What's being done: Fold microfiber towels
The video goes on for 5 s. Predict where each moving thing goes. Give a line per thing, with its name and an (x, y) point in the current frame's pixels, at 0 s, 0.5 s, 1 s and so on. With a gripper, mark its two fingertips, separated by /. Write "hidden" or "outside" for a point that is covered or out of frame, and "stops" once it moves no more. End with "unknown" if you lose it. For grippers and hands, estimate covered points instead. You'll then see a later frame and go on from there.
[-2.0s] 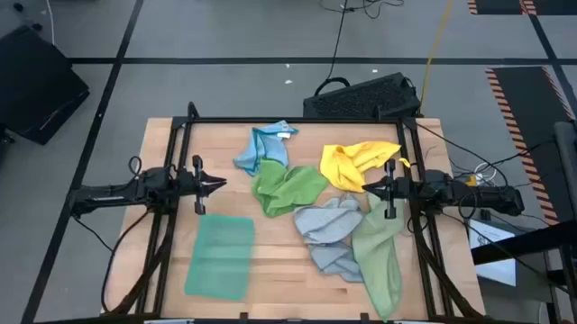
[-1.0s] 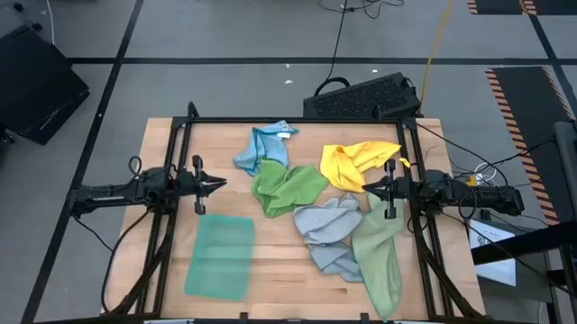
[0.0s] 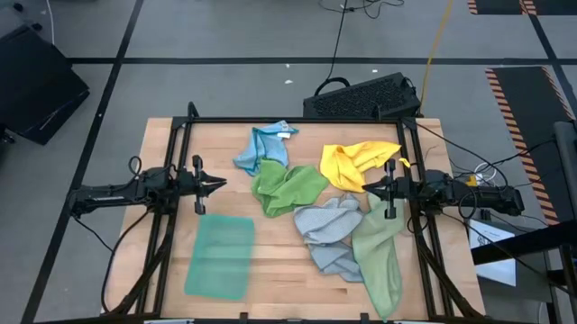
robot's left gripper: (227, 182)/(227, 184) (227, 182)/(228, 184) (227, 182)/(228, 184) (227, 182)/(227, 184) (227, 182)/(228, 184) (227, 182)/(228, 184) (227, 182)/(228, 184) (227, 182)/(227, 184) (227, 181)/(227, 183) (221, 172)/(221, 174) (201, 154)/(201, 155)
robot's right gripper: (360, 190)/(360, 190) (360, 190)/(360, 190) (360, 190)/(360, 190) (360, 190)/(360, 190) (360, 190)/(360, 190) (360, 190)/(360, 190) (360, 190)/(360, 190) (361, 189)/(361, 189) (370, 169)/(370, 169) (356, 175)/(356, 175) (335, 200)/(335, 200)

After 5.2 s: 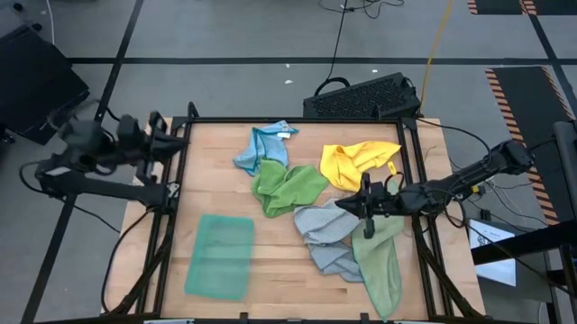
robot's left gripper: (194, 141)/(194, 142) (194, 125)/(194, 125) (232, 132)/(232, 132) (255, 138)/(255, 138) (254, 136)/(254, 136) (252, 138)/(252, 138) (258, 147)/(258, 149) (269, 160)/(272, 165) (270, 168)/(275, 172) (246, 170)/(251, 174) (238, 163)/(251, 172)
robot's right gripper: (336, 203)/(336, 203) (337, 207)/(337, 207) (342, 212)/(342, 212) (361, 211)/(361, 211) (382, 170)/(382, 170) (368, 152)/(368, 152) (350, 164)/(350, 164) (364, 164)/(364, 164) (371, 156)/(371, 156) (376, 153)/(376, 153) (371, 143)/(371, 143)

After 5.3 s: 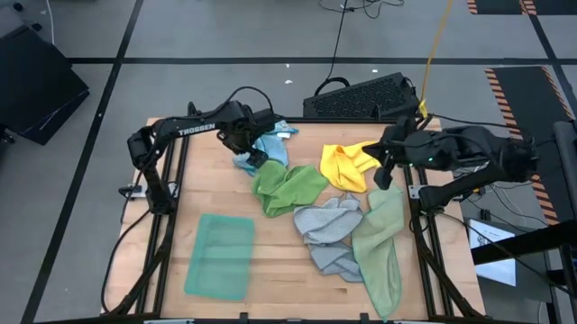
light blue microfiber towel: (265, 148) (265, 148) (265, 148) (265, 148) (264, 148) (262, 148) (267, 154) (284, 165) (283, 160) (275, 157) (267, 154)
bright green microfiber towel: (288, 187) (288, 187) (288, 187) (288, 187) (288, 187) (288, 187) (289, 188) (295, 191) (294, 188) (289, 181) (285, 174)
robot's left gripper: (238, 153)/(251, 163) (239, 154)/(252, 165) (242, 154)/(257, 162) (242, 157)/(253, 163) (257, 146)/(257, 147) (261, 136)/(261, 136) (268, 145)/(268, 145) (284, 153)/(284, 153) (283, 133)/(283, 133) (254, 113)/(254, 113) (244, 113)/(244, 113)
robot's right gripper: (363, 149)/(363, 149) (347, 149)/(347, 149) (347, 147)/(347, 147) (348, 140)/(348, 140) (348, 140)/(348, 140) (349, 141)/(349, 141) (342, 151)/(342, 151) (315, 144)/(317, 141) (305, 165)/(307, 158) (305, 189)/(307, 184) (293, 197)/(295, 195)

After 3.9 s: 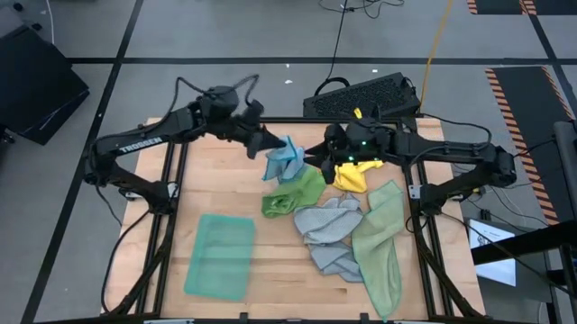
light blue microfiber towel: (285, 161) (277, 158) (269, 155) (263, 163) (259, 187) (264, 199) (282, 194) (292, 199) (296, 212) (297, 211) (298, 202)
bright green microfiber towel: (295, 190) (290, 183) (286, 175) (284, 169) (286, 163) stops
robot's left gripper: (285, 143)/(285, 143) (260, 116)/(260, 116) (243, 111)/(243, 111) (250, 127)/(250, 128) (248, 177)/(248, 177) (267, 178)/(267, 179) (284, 176)/(284, 176) (301, 167)/(301, 167) (301, 185)/(301, 185) (300, 191)/(300, 191) (299, 173)/(299, 173)
robot's right gripper: (304, 160)/(307, 153) (305, 184)/(307, 180) (295, 201)/(296, 198) (287, 163)/(288, 162) (307, 162)/(308, 161) (301, 170)/(304, 164) (313, 169)/(316, 162) (344, 165)/(345, 156) (362, 178)/(362, 168) (345, 180)/(344, 171) (314, 180)/(313, 172)

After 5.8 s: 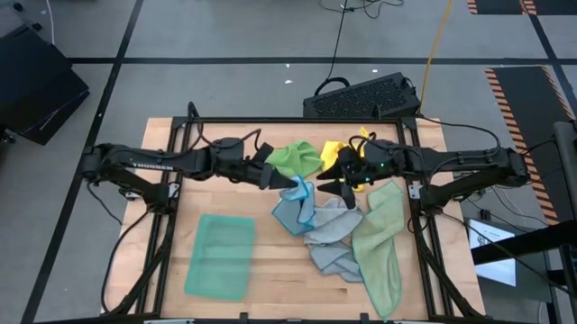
light blue microfiber towel: (296, 207) (297, 205) (299, 203) (299, 202) (299, 202) (299, 202) (298, 202) (298, 201) (299, 198) (298, 194) (294, 187)
robot's left gripper: (298, 187)/(298, 187) (303, 183)/(303, 183) (305, 176)/(305, 176) (304, 175)/(304, 175) (304, 177)/(304, 177) (303, 177)/(305, 177) (299, 154)/(301, 156) (299, 164)/(302, 172) (303, 161)/(311, 177) (305, 154)/(307, 157) (301, 150)/(301, 150)
robot's right gripper: (317, 187)/(318, 178) (318, 187)/(318, 174) (316, 190)/(315, 179) (313, 185)/(312, 174) (309, 187)/(309, 185) (309, 187)/(309, 186) (310, 185)/(310, 185) (308, 182)/(308, 182) (308, 165)/(308, 165) (309, 160)/(309, 160) (314, 156)/(317, 151)

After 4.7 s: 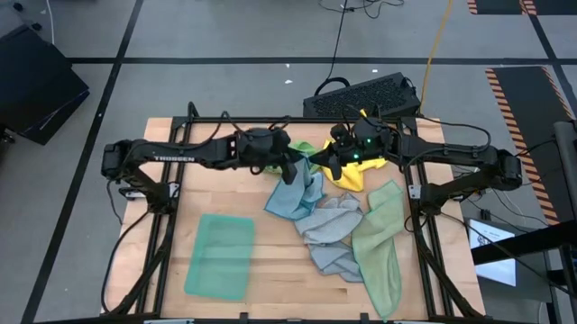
robot's left gripper: (305, 153)/(305, 154) (299, 145)/(299, 145) (299, 142)/(299, 142) (299, 144)/(299, 144) (294, 151)/(294, 151) (298, 161)/(301, 168) (299, 155)/(304, 165) (303, 161)/(303, 162) (303, 157)/(303, 157) (295, 174)/(295, 174) (284, 201)/(284, 201)
robot's right gripper: (309, 160)/(310, 160) (312, 160)/(315, 150) (302, 156)/(306, 144) (299, 154)/(301, 150) (304, 152)/(304, 152) (304, 164)/(304, 164) (304, 167)/(304, 167) (304, 167)/(304, 167) (318, 172)/(320, 167) (321, 177)/(325, 173) (316, 180)/(320, 175)

